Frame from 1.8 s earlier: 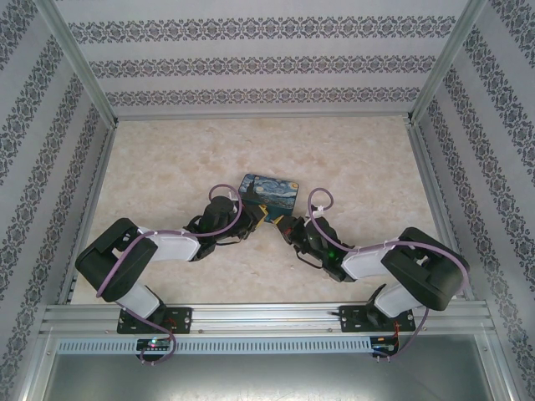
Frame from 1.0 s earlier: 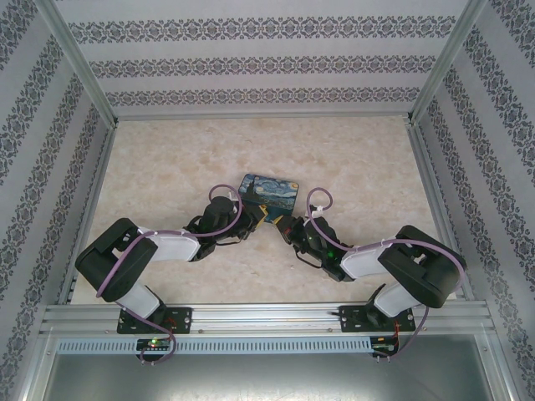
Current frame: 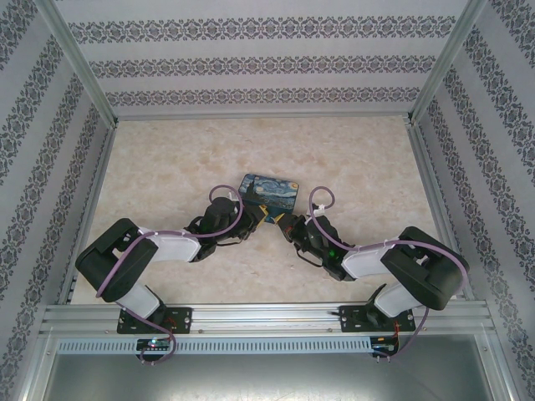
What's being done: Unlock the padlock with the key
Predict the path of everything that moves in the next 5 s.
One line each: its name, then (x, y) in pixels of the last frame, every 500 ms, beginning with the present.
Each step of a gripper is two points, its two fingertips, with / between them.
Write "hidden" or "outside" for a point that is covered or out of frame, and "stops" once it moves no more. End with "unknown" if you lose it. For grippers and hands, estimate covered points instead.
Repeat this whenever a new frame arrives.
Starry Night tin box: (267, 198) (267, 197) (264, 196) (261, 195) (260, 193) (258, 192) (257, 192) (256, 191) (254, 190) (255, 189) (264, 195)
small blue padlock: (267, 217) (269, 216) (267, 214) (266, 212) (267, 210) (266, 209) (265, 207) (265, 206) (263, 204) (264, 205) (268, 214)
small silver keys on ring: (278, 224) (278, 223) (277, 222) (276, 221) (278, 214) (277, 212) (276, 211) (275, 209) (273, 208) (273, 211) (274, 223)
robot's left gripper: (266, 215)/(266, 214) (267, 214)/(268, 213) (267, 211)/(267, 210) (265, 210)/(265, 209) (265, 208)/(265, 207) (264, 207)/(265, 206) (264, 207)/(264, 205) (264, 204)/(264, 203) (263, 202)/(263, 201) (262, 204)/(262, 203) (267, 213)/(268, 212)
robot's right gripper: (277, 218)/(277, 218) (278, 218)/(278, 218) (277, 215)/(277, 215) (275, 214)/(275, 214) (275, 207)/(275, 207) (275, 206)/(275, 206) (274, 205)/(274, 205) (273, 200)/(273, 201) (268, 199)/(268, 199) (268, 201)/(268, 202) (267, 205)/(270, 214)

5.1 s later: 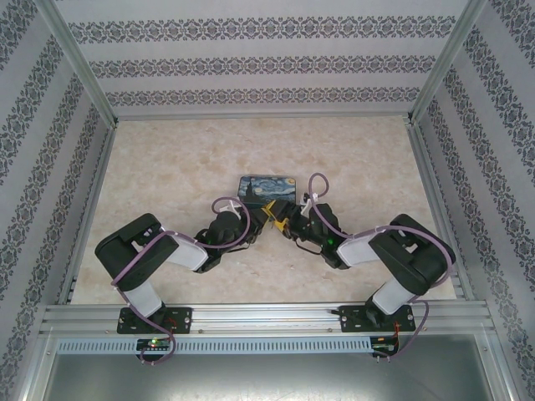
small silver keys on ring: (274, 226) (272, 231) (270, 233) (269, 234) (268, 236) (268, 236) (267, 235) (271, 235) (273, 236) (276, 233) (274, 232)
robot's left gripper: (269, 215)/(270, 214) (269, 219)/(269, 218) (267, 223)/(267, 222) (268, 222)/(269, 221) (269, 223)/(270, 222) (269, 222)/(270, 221) (268, 221)/(268, 221) (267, 223)/(268, 221) (259, 232)/(267, 223) (246, 229)/(261, 216) (240, 228)/(258, 214)
robot's right gripper: (268, 206)/(272, 217) (278, 227)/(285, 238) (278, 218)/(292, 219) (279, 238)/(287, 234) (275, 235)/(283, 230) (274, 230)/(280, 227) (276, 228)/(277, 228) (271, 227)/(288, 222) (267, 232)/(283, 232) (276, 208)/(292, 212) (278, 219)/(290, 221)

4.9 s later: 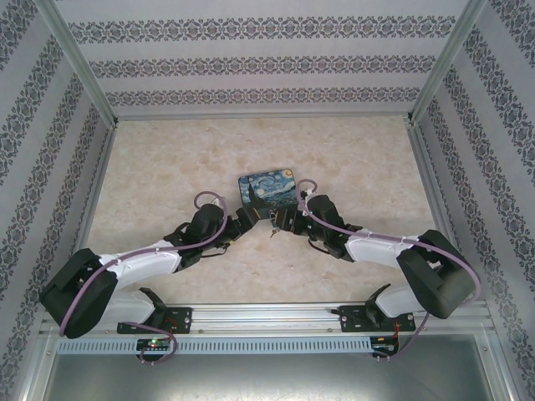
Starry Night tin box: (268, 195) (268, 195) (268, 195) (269, 195) (272, 195) (276, 195) (278, 195) (278, 192) (284, 188) (294, 190) (303, 195)
small blue padlock: (274, 220) (275, 220) (275, 220) (275, 220) (278, 220) (281, 220) (283, 219) (287, 213) (299, 207) (308, 211) (312, 218)
small silver keys on ring: (274, 231) (274, 232) (273, 232) (273, 231) (274, 230) (275, 231) (277, 230) (282, 223) (295, 214) (305, 217) (309, 224)
robot's left gripper: (240, 231)/(257, 217) (243, 219)/(261, 205) (244, 221)/(262, 207) (243, 220)/(261, 206) (236, 207)/(259, 197) (231, 203)/(260, 201) (233, 206)/(262, 206) (235, 204)/(264, 204) (239, 202)/(267, 203) (232, 216)/(260, 217) (236, 206)/(265, 207)
robot's right gripper: (278, 216)/(290, 218) (276, 225)/(287, 227) (272, 222)/(282, 223) (275, 224)/(277, 224) (279, 222)/(280, 222) (283, 223)/(284, 223) (285, 223)/(285, 223) (287, 218)/(288, 218) (298, 202)/(298, 202) (310, 211)/(311, 212) (314, 221)/(314, 221)

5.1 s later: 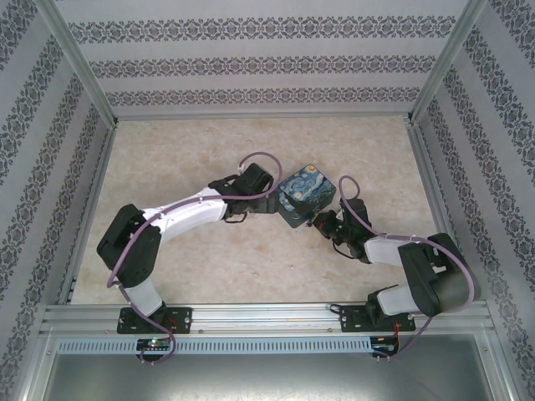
small blue padlock: (313, 219) (316, 218) (325, 214) (310, 218) (278, 229) (253, 238) (254, 238) (256, 238) (253, 238) (249, 239) (246, 239)
small silver keys on ring: (309, 225) (312, 224) (321, 219) (307, 225) (276, 238) (252, 249) stops
robot's left gripper: (242, 201)/(272, 202) (265, 195)/(293, 201) (268, 193)/(296, 201) (268, 193)/(296, 201) (250, 185)/(279, 189) (223, 187)/(253, 188) (216, 190)/(246, 191) (199, 187)/(229, 184) (187, 187)/(217, 183) (180, 188)/(209, 182) (179, 187)/(208, 179)
robot's right gripper: (314, 220)/(315, 221) (317, 220)/(317, 220) (332, 216)/(332, 216) (331, 221)/(331, 221) (296, 245)/(296, 245) (253, 241)/(253, 241) (254, 236)/(267, 240) (275, 207)/(295, 216) (281, 211)/(301, 220) (245, 232)/(269, 237) (224, 230)/(248, 236)

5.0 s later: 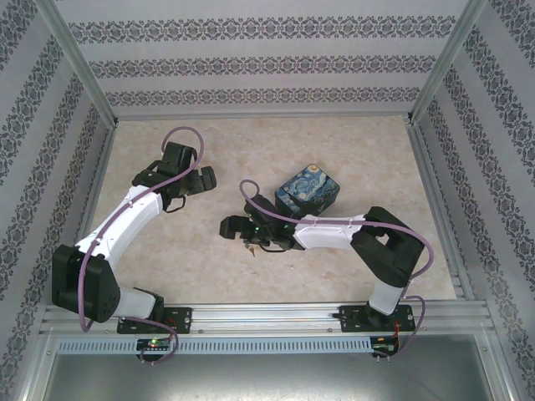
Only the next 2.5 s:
robot's left gripper: (179, 187)/(208, 179) (178, 187)/(208, 179) (162, 180)/(193, 173) (150, 183)/(181, 181) (151, 193)/(181, 191) (155, 188)/(183, 187)
robot's right gripper: (224, 230)/(248, 235) (226, 219)/(249, 225) (309, 171)/(331, 184) (362, 168)/(390, 181) (362, 186)/(391, 194) (354, 185)/(382, 189)

